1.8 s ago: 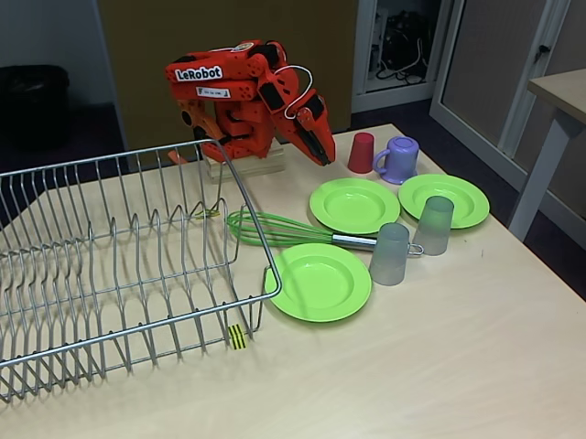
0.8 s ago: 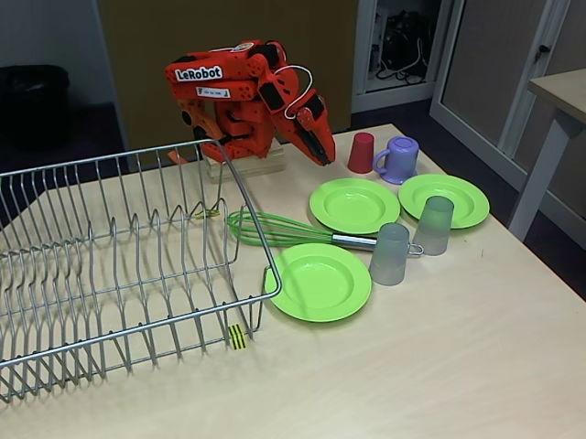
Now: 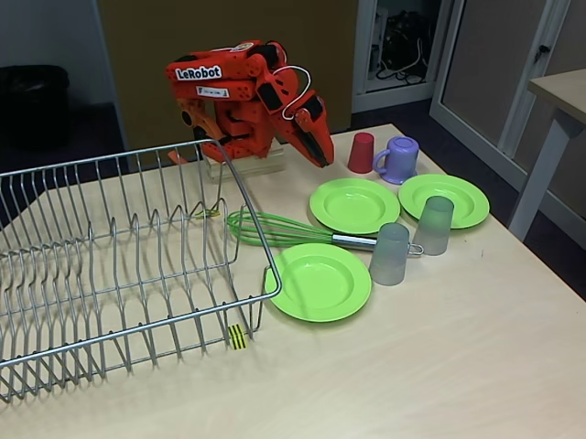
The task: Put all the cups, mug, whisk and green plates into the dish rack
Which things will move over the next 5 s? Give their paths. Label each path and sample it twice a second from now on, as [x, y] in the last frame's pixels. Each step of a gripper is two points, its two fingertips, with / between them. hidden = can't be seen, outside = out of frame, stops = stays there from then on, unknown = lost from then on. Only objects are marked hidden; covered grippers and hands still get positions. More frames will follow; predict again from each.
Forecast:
translucent grey cup: [389, 254] [389, 254] [389, 254] [389, 254] [389, 254] [389, 252] [386, 209] [334, 173] [160, 240] [117, 316] [116, 320]
gripper: [321, 169]/[321, 169] [302, 178]/[313, 176] [337, 169]/[367, 172] [365, 205]/[390, 228] [380, 219]/[406, 245] [385, 236]/[402, 253] [396, 224]/[408, 234] [340, 142]/[357, 139] [134, 228]/[137, 236] [114, 297]/[114, 309] [107, 295]/[105, 320]

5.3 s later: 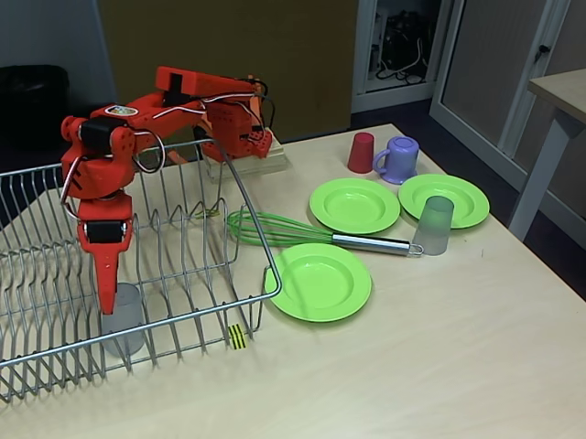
translucent grey cup: [434, 226] [434, 226] [434, 226] [434, 226] [434, 226] [434, 226] [434, 226] [433, 226] [401, 199] [369, 172] [222, 201]
gripper: [108, 289]/[105, 318] [133, 245]/[139, 265] [300, 194]/[318, 212] [382, 176]/[395, 202] [425, 184]/[435, 208] [439, 192]/[450, 216] [438, 203]/[450, 223] [438, 210]/[445, 221] [447, 193]/[457, 201] [402, 155]/[417, 156] [208, 183]/[211, 190]

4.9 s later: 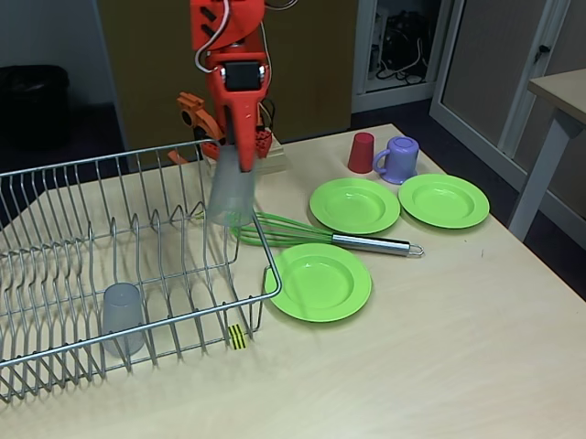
translucent grey cup: [232, 187] [185, 258] [157, 291] [156, 294] stops
gripper: [242, 166]/[248, 170] [168, 248]/[168, 263] [159, 268]/[160, 283] [157, 266]/[158, 290] [159, 256]/[161, 285] [229, 204]/[240, 222] [358, 160]/[366, 171] [416, 129]/[418, 149] [416, 122]/[420, 144] [400, 139]/[408, 161] [399, 148]/[404, 162]

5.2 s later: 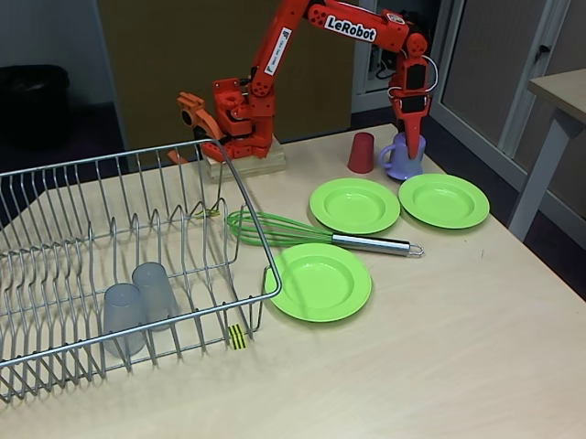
purple mug: [404, 157] [351, 170] [298, 184] [245, 197] [226, 250] [206, 304] [213, 309] [218, 312] stops
gripper: [405, 143]/[411, 156] [417, 114]/[429, 126] [360, 128]/[380, 138] [243, 180]/[259, 191] [200, 245]/[211, 264] [199, 281]/[210, 303] [200, 289]/[214, 316] [198, 284]/[216, 319] [198, 286]/[216, 321] [195, 283]/[214, 322] [201, 267]/[221, 310]

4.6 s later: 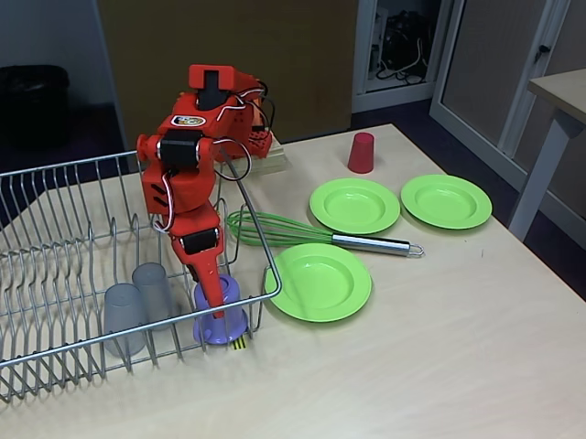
small red cup: [362, 154] [362, 154] [362, 154] [362, 154] [362, 154] [362, 154] [361, 153] [365, 148] [359, 138] [315, 163] [251, 212]
gripper: [196, 282]/[216, 322] [200, 262]/[221, 304] [234, 173]/[253, 198] [336, 120]/[339, 139] [365, 104]/[360, 125] [371, 123]/[368, 146] [369, 136]/[366, 156] [366, 142]/[365, 150] [368, 113]/[371, 121] [311, 141]/[320, 146] [198, 195]/[203, 203]

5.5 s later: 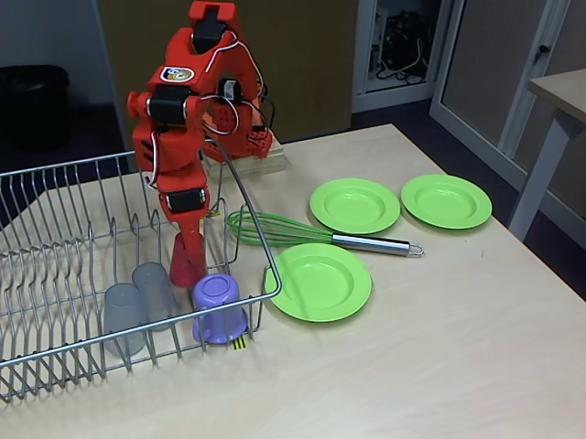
translucent grey cup: [124, 320] [114, 325] stops
small red cup: [188, 261] [185, 282] [186, 293] stops
gripper: [187, 244]/[190, 257] [181, 266]/[187, 285] [186, 265]/[196, 295] [184, 253]/[197, 290] [214, 209]/[231, 234] [326, 195]/[336, 218] [380, 215]/[386, 235] [358, 228]/[363, 248] [357, 235]/[363, 254] [357, 237]/[363, 254] [359, 242]/[363, 253]

